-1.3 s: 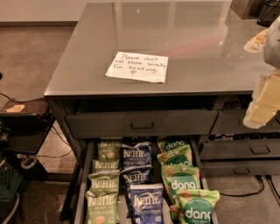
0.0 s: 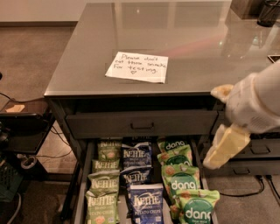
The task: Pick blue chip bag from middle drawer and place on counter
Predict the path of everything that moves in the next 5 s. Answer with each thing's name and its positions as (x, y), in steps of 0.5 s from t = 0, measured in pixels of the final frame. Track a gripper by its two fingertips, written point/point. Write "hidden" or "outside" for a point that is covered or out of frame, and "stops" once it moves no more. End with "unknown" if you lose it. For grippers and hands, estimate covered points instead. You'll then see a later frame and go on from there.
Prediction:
robot gripper with yellow fingers: (212, 92)/(207, 166) (182, 135)/(176, 200) (170, 153)/(163, 214) (166, 157)/(160, 217) (161, 161)/(160, 219) (155, 167)/(158, 222) (154, 172)/(158, 222) (155, 177)/(161, 222) (155, 180)/(163, 222) (153, 182)/(161, 222) (149, 184)/(158, 222)

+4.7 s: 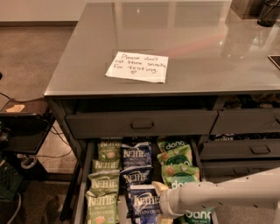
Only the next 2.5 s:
robot gripper with yellow fingers: (152, 182)/(160, 222) (148, 185)/(157, 222) (146, 188)/(154, 222) (144, 194)/(152, 222) (143, 201)/(150, 222) (143, 200)/(147, 222)

